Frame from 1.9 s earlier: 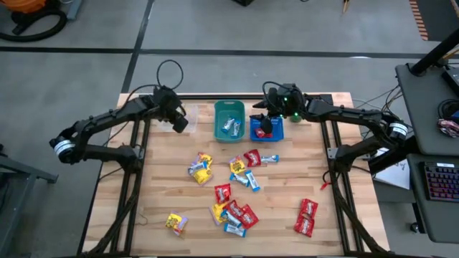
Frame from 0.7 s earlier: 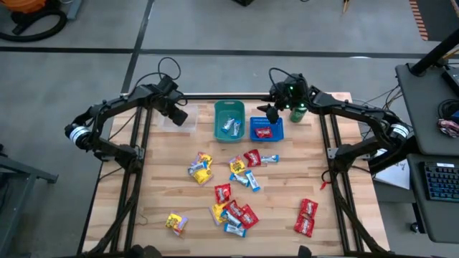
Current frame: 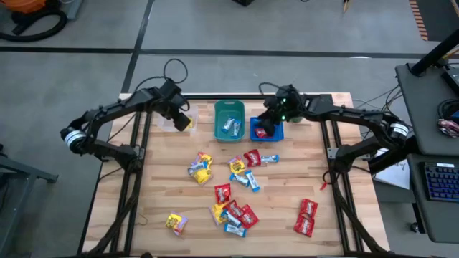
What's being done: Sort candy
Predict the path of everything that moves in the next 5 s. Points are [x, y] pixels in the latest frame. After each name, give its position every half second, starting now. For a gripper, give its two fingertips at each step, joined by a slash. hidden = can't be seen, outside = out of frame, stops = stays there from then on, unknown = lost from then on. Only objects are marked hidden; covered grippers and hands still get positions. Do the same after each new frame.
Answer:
red candy packet: [252, 158] [252, 158] [252, 158] [252, 158] [252, 158] [252, 158] [251, 154] [260, 134] [267, 131] stops
robot's left gripper: [182, 118]/[184, 121] [196, 132]/[197, 137] [203, 138]/[204, 143] [202, 136]/[203, 141] [202, 134]/[202, 138] [203, 132]/[204, 137] [204, 132]/[205, 137] [205, 133]/[206, 137] [205, 133]/[206, 137] [200, 140]/[202, 144] [195, 157]/[196, 164]
robot's right gripper: [253, 125]/[256, 119] [254, 145]/[257, 140] [259, 150]/[265, 146] [252, 158]/[259, 153] [250, 163]/[256, 158] [252, 161]/[255, 158] [252, 159]/[252, 159] [266, 132]/[266, 132] [270, 125]/[271, 124] [264, 124]/[268, 120] [260, 128]/[263, 123]

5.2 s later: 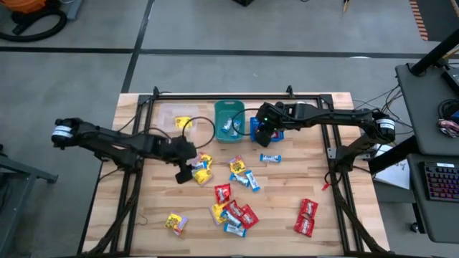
blue and white candy bar: [197, 167] [197, 167] [196, 167] [194, 168] [203, 160] [221, 135] [226, 131] [229, 128] [229, 127] [231, 122] [236, 112]
robot's left gripper: [194, 158]/[196, 168] [195, 162]/[197, 170] [193, 165]/[196, 172] [193, 169]/[193, 171] [203, 157]/[204, 159] [222, 133]/[222, 136] [231, 132]/[232, 134] [232, 129]/[233, 131] [232, 128]/[233, 130] [227, 126]/[229, 129] [214, 123]/[217, 129]
robot's right gripper: [260, 128]/[263, 123] [260, 128]/[263, 123] [260, 128]/[263, 123] [260, 128]/[263, 123] [249, 133]/[252, 128] [231, 129]/[231, 124] [228, 128]/[229, 123] [228, 128]/[229, 123] [228, 126]/[228, 125] [230, 119]/[230, 119] [236, 107]/[236, 107]

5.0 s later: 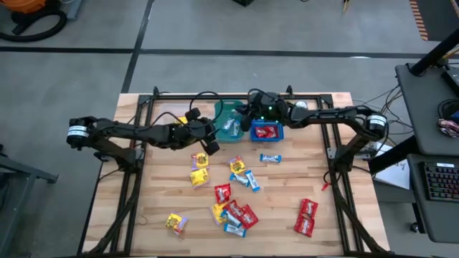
blue and white candy bar: [236, 112] [230, 120] stops
yellow and purple candy packet: [199, 161] [199, 161] [199, 161] [199, 161] [199, 161] [198, 158] [197, 152] [186, 133] [171, 119] hidden hidden
robot's left gripper: [215, 123]/[218, 128] [203, 137]/[205, 143] [195, 153]/[196, 159] [193, 152]/[195, 162] [193, 152]/[196, 161] [194, 156]/[195, 159] [194, 154]/[194, 154] [175, 115]/[175, 115] [163, 116]/[163, 116] [162, 115]/[165, 116] [170, 114]/[175, 117]
robot's right gripper: [236, 107]/[236, 107] [227, 108]/[230, 104] [231, 116]/[235, 110] [237, 129]/[240, 122] [237, 131]/[239, 124] [237, 131]/[239, 124] [238, 132]/[240, 125] [238, 132]/[240, 125] [238, 132]/[240, 125] [238, 132]/[240, 126] [243, 137]/[246, 132]

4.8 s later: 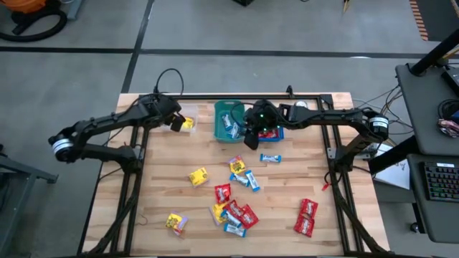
blue and white candy bar: [270, 158] [270, 158] [270, 158] hidden hidden hidden [257, 166] stops
robot's left gripper: [163, 112]/[168, 115] [185, 117]/[189, 121] [195, 117]/[199, 122] [196, 117]/[199, 122] [197, 116]/[200, 121] [197, 117]/[201, 122] [202, 125]/[205, 131] [203, 136]/[206, 142] [203, 142]/[205, 148] stops
robot's right gripper: [240, 134]/[242, 127] [258, 149]/[261, 144] [275, 163]/[276, 156] [270, 163]/[270, 156] [270, 162]/[270, 158] [268, 161]/[268, 160] [256, 163]/[256, 163] [254, 161]/[254, 161] [257, 159]/[257, 159] [257, 166]/[258, 160] [257, 169]/[258, 163]

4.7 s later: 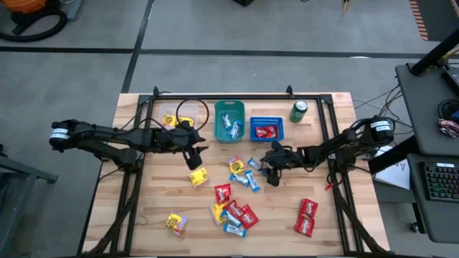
blue and white candy bar: [257, 166] [256, 166] [254, 163] [247, 144] [237, 121] [233, 120] stops
robot's left gripper: [205, 141]/[207, 147] [206, 141]/[208, 147] [206, 141]/[208, 147] [206, 141]/[208, 147] [206, 141]/[208, 147] [202, 143]/[204, 148] [194, 162]/[196, 167] [194, 170]/[196, 176] [195, 172]/[199, 183] [195, 176]/[196, 181] [196, 171]/[196, 172]
robot's right gripper: [258, 169]/[259, 161] [258, 168]/[258, 165] [258, 166]/[258, 165] [249, 147]/[249, 147] [239, 115]/[239, 115] [231, 116]/[233, 113] [236, 118]/[238, 115] [243, 126]/[244, 122] [247, 130]/[248, 126] [246, 133]/[247, 129] [247, 135]/[248, 131]

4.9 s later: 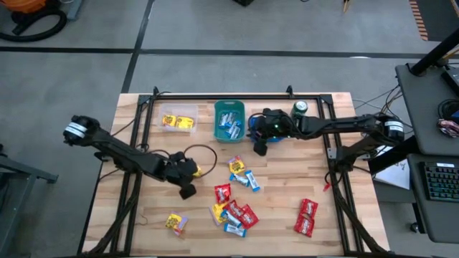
yellow candy packet: [194, 171] hidden hidden hidden [177, 121] hidden hidden hidden hidden hidden hidden
robot's left gripper: [195, 175]/[195, 175] [190, 126]/[190, 126] [175, 116]/[175, 116] [174, 116]/[178, 119] [185, 113]/[189, 117] [196, 116]/[199, 120] stops
robot's right gripper: [246, 134]/[247, 130] [248, 135]/[249, 131] [247, 135]/[249, 132] [250, 138]/[251, 135] [253, 155]/[254, 153] [261, 172]/[263, 171] [281, 183]/[283, 181] [298, 201]/[305, 196] [304, 210]/[313, 205] [303, 208]/[312, 204] [300, 204]/[307, 202]

